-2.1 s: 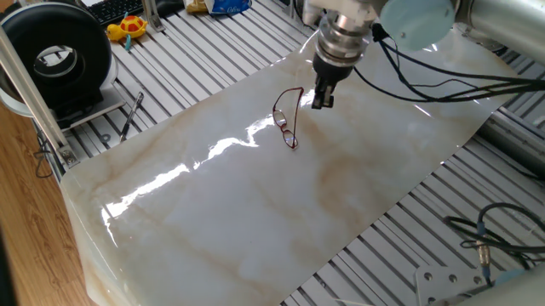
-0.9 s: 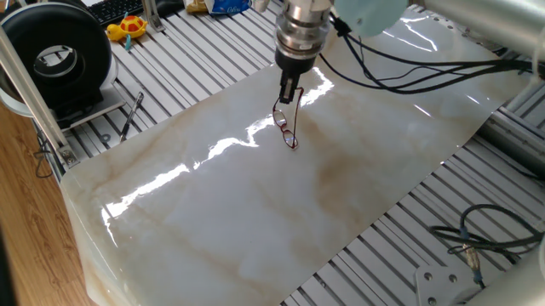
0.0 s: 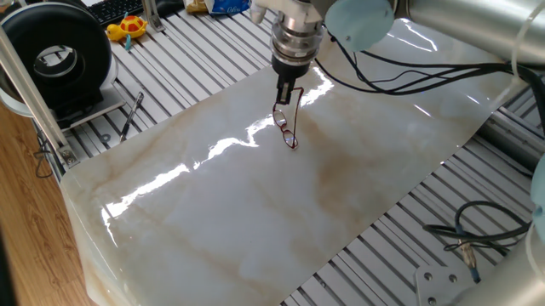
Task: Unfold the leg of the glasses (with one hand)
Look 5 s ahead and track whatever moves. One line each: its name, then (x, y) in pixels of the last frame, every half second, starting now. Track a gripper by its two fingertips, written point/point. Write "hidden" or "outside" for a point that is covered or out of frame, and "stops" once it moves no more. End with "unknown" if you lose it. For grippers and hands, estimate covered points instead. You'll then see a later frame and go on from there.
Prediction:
red-framed glasses: (287, 120) (287, 120) (290, 120) (289, 120) (288, 120) (288, 120) (289, 120) (291, 120) (300, 121) stops
gripper: (281, 102)/(281, 102) (292, 108)/(292, 107) (300, 112)/(300, 112) (299, 112)/(299, 111) (291, 114)/(295, 96) (282, 113)/(285, 94) (281, 117)/(283, 96) (292, 127)/(293, 105) (304, 134)/(304, 113) (307, 135)/(307, 114) (305, 129)/(305, 113)

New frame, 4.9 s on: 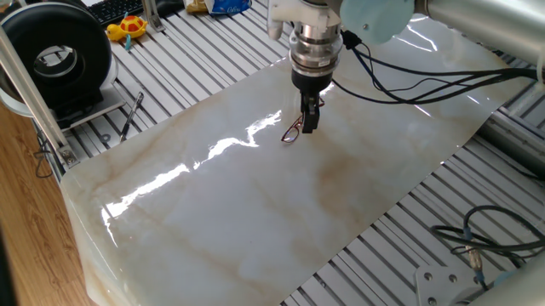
red-framed glasses: (303, 122) (304, 122) (302, 125) (300, 128) (303, 129) (307, 127) (314, 120) (317, 114) (314, 111) (307, 115) (305, 121)
gripper: (306, 130)/(305, 112) (307, 117)/(307, 113) (303, 114)/(303, 113) (298, 113)/(298, 112) (301, 108)/(301, 108) (304, 105)/(304, 104) (312, 100)/(312, 100) (315, 95)/(315, 95) (311, 93)/(310, 91) (310, 97)/(307, 86) (310, 97)/(307, 87)

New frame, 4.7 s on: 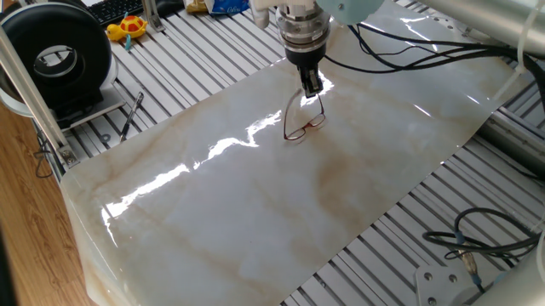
gripper: (310, 97)/(306, 86) (310, 97)/(307, 87) (311, 94)/(309, 87) (308, 95)/(306, 89) (305, 102)/(303, 96) (309, 105)/(308, 99) (314, 107)/(313, 101) (315, 109)/(314, 103) (322, 108)/(320, 103) (327, 106)/(325, 102) (324, 103)/(322, 98)

